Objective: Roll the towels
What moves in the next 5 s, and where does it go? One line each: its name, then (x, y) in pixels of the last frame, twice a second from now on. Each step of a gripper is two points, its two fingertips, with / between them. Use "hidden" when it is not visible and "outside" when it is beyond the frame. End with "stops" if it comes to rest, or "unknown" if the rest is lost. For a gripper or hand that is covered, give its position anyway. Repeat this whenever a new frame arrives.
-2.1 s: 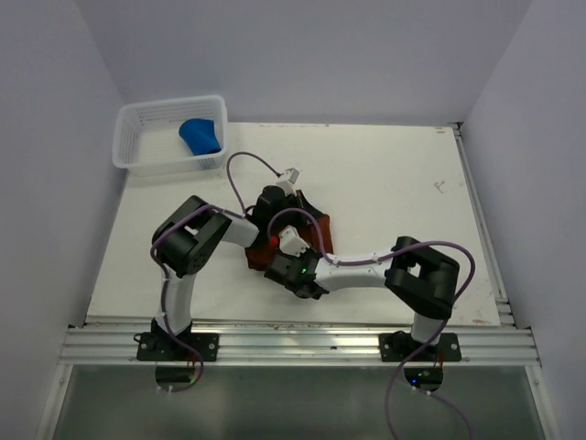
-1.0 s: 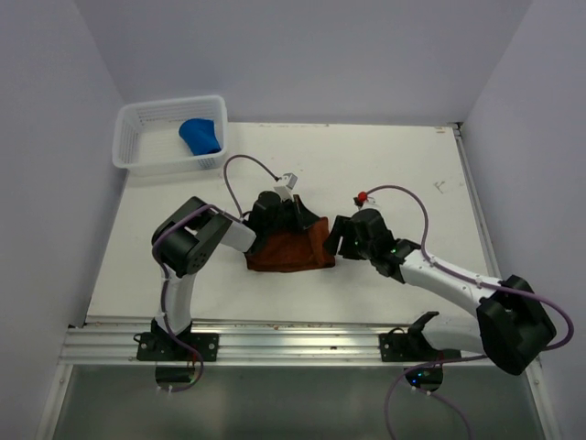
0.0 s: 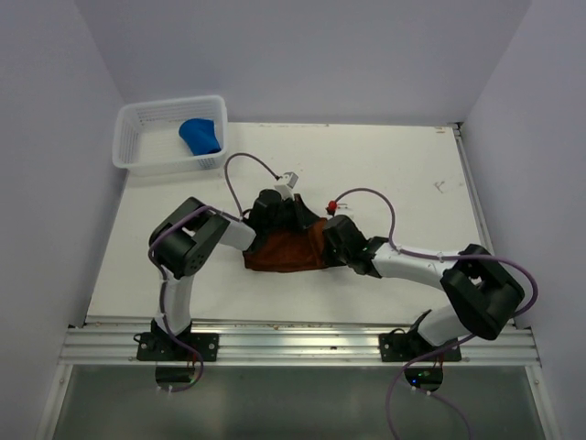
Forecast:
robot's left gripper: (317, 217)/(319, 217) (311, 197)/(326, 194) (313, 217)/(328, 212) (321, 222)/(332, 219) (321, 218)/(333, 216) (327, 218)/(327, 218) (321, 217)/(321, 217) (315, 216)/(315, 216) (311, 215)/(311, 215) (304, 216)/(304, 216) (303, 216)/(303, 216)
robot's right gripper: (324, 256)/(324, 256) (332, 248)/(333, 248) (335, 247)/(335, 247) (335, 250)/(336, 250) (337, 250)/(337, 250) (333, 250)/(333, 249) (323, 253)/(324, 253) (310, 260)/(317, 251) (306, 259)/(325, 249) (321, 240)/(338, 244) (310, 244)/(324, 250)

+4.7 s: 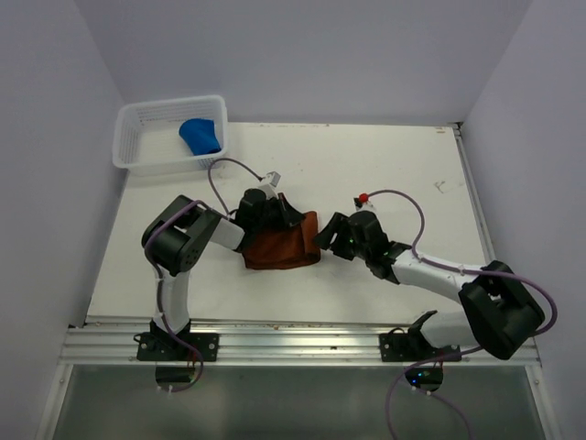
robot's left gripper: (304, 216)/(304, 216) (303, 216)/(303, 216) (302, 216)/(302, 216) (293, 210)/(302, 209) (291, 210)/(302, 206) (299, 216)/(311, 209) (301, 221)/(314, 216) (302, 222)/(306, 221) (301, 226)/(301, 226) stops
robot's right gripper: (313, 239)/(328, 245) (308, 250)/(323, 255) (308, 255)/(313, 255) (316, 253)/(318, 252) (320, 252)/(322, 252) (322, 251)/(325, 250) (320, 252)/(322, 251) (319, 252)/(322, 251) (314, 258)/(328, 253) (309, 249)/(329, 247) (309, 251)/(325, 254)

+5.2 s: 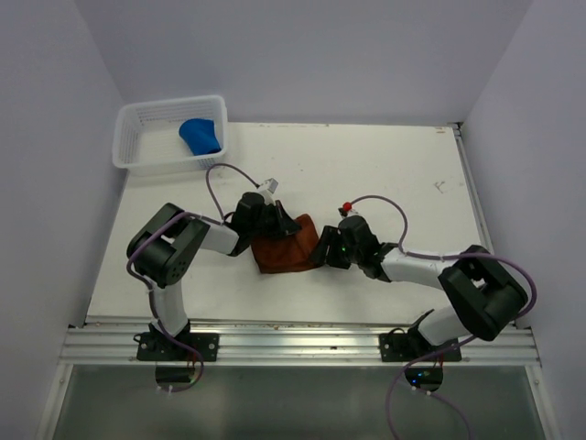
brown towel: (287, 245) (292, 241) (297, 239) stops
robot's left gripper: (300, 227)/(300, 227) (300, 226)/(303, 225) (291, 213)/(308, 210) (291, 220)/(308, 215) (296, 214)/(314, 208) (303, 222)/(319, 218) (310, 218)/(320, 217) (318, 221)/(321, 221) (315, 220)/(317, 219) (310, 221)/(312, 221) (309, 220)/(311, 220)
robot's right gripper: (309, 257)/(323, 260) (315, 257)/(318, 257) (330, 246)/(333, 246) (327, 248)/(330, 247) (330, 244)/(332, 243) (328, 245)/(331, 244) (326, 246)/(329, 245) (326, 250)/(329, 249) (318, 250)/(340, 245) (318, 235)/(338, 238) (318, 246)/(327, 248)

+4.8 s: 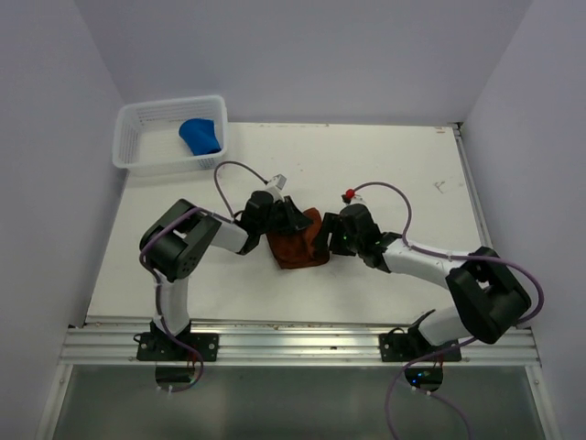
robot's left gripper: (310, 221)/(311, 221) (309, 221)/(310, 220) (298, 216)/(308, 215) (276, 208)/(297, 202) (280, 210)/(301, 204) (299, 221)/(320, 215) (298, 224)/(312, 222) (306, 225)/(306, 225) (298, 230)/(298, 230) stops
robot's right gripper: (313, 242)/(332, 245) (321, 248)/(326, 248) (322, 246)/(326, 247) (318, 248)/(322, 247) (323, 246)/(327, 245) (320, 246)/(324, 245) (318, 248)/(322, 246) (312, 250)/(321, 246) (308, 237)/(327, 235) (305, 251)/(323, 252) (308, 260)/(317, 260)

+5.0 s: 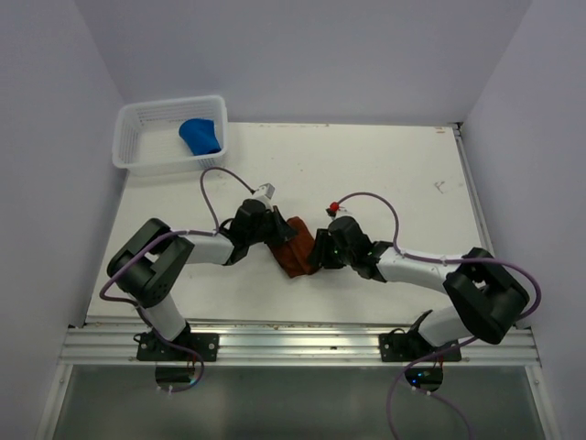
brown towel: (295, 247) (289, 248) (287, 252) (284, 254) (282, 255) (283, 257) (283, 262) (282, 264) (280, 265) (277, 265) (271, 263)
robot's left gripper: (295, 232)/(295, 231) (283, 229)/(292, 226) (265, 226)/(288, 219) (263, 236)/(286, 229) (265, 245)/(275, 243) (271, 245)/(272, 244) (271, 248)/(272, 247) (270, 249)/(271, 249) (261, 251)/(274, 249) (247, 246)/(272, 238) (246, 262)/(269, 252)
robot's right gripper: (308, 260)/(317, 260) (306, 262)/(310, 261) (306, 261)/(310, 260) (293, 268)/(296, 265) (292, 270)/(295, 268) (283, 275)/(300, 263) (288, 254)/(311, 251) (281, 272)/(299, 271) (282, 276)/(290, 274) (278, 277)/(285, 274) (274, 273)/(282, 270)

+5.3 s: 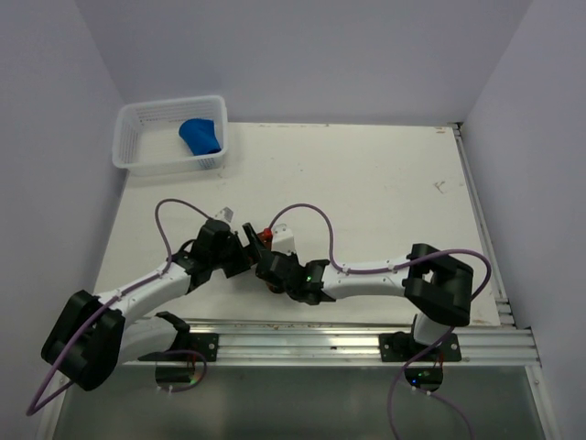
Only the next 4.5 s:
brown towel: (270, 262) (271, 262) (271, 261) (268, 261) (267, 262) (265, 262) (267, 261) (257, 247) (235, 210) (188, 136)
robot's left gripper: (251, 265)/(273, 254) (257, 263)/(277, 249) (259, 261)/(281, 248) (253, 266)/(277, 255) (255, 262)/(282, 255) (255, 267)/(279, 264) (264, 264)/(274, 264) (255, 259)/(264, 259) (235, 207)/(244, 206) (184, 141)/(192, 137)
robot's right gripper: (273, 273)/(281, 270) (269, 276)/(286, 270) (267, 279)/(288, 273) (259, 280)/(279, 272) (257, 282)/(276, 273) (257, 282)/(276, 274) (264, 285)/(282, 276) (289, 285)/(309, 275) (299, 278)/(320, 272) (302, 272)/(322, 268)

